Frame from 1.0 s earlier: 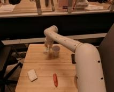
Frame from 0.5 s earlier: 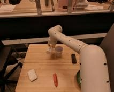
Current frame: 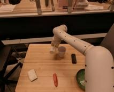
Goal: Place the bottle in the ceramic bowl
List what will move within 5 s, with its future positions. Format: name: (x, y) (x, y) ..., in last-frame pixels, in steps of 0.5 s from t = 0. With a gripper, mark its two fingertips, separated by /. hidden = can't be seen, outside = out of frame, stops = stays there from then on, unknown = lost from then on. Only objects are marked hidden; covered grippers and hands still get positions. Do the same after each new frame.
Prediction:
small white bottle: (53, 50) (58, 50) (60, 52) (63, 53) (66, 55) (69, 57) (72, 59) (75, 61) (77, 64) (79, 68) (81, 71)
white paper cup: (62, 52) (66, 53) (69, 54) (72, 55) (74, 56) (77, 57) (80, 58) (82, 59) (84, 59) (85, 58) (86, 58)
black rectangular bar: (74, 59) (74, 59) (74, 59) (75, 59) (78, 60) (80, 61) (83, 61) (85, 61) (86, 61) hidden (86, 58)
robot's right gripper: (55, 46)/(55, 46) (60, 47)/(59, 47) (63, 49)/(62, 48) (65, 50)/(64, 50) (67, 52)/(67, 51) (71, 54)/(70, 53) (74, 55)/(73, 55) (77, 58)/(76, 57) (79, 61)/(79, 60) (82, 64)/(81, 64) (85, 68)/(84, 67)

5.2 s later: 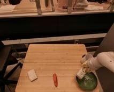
small white bottle: (82, 72) (82, 74) (82, 75) (82, 75) (82, 75) (82, 75) (82, 75) (82, 75) (81, 75) stops
white paper cup: (87, 59) (87, 61) (84, 61) stops
black rectangular bar: (86, 58) (89, 58) hidden hidden hidden hidden hidden hidden hidden hidden hidden
robot's right gripper: (85, 68)/(84, 68) (86, 70)/(85, 70) (87, 72)/(83, 69) (88, 74)/(83, 68) (88, 74)/(83, 68) (87, 73)/(83, 69) (88, 74)/(83, 69) (88, 74)/(82, 68) (87, 74)/(83, 70) (87, 73)/(84, 70) (90, 76)/(81, 68)

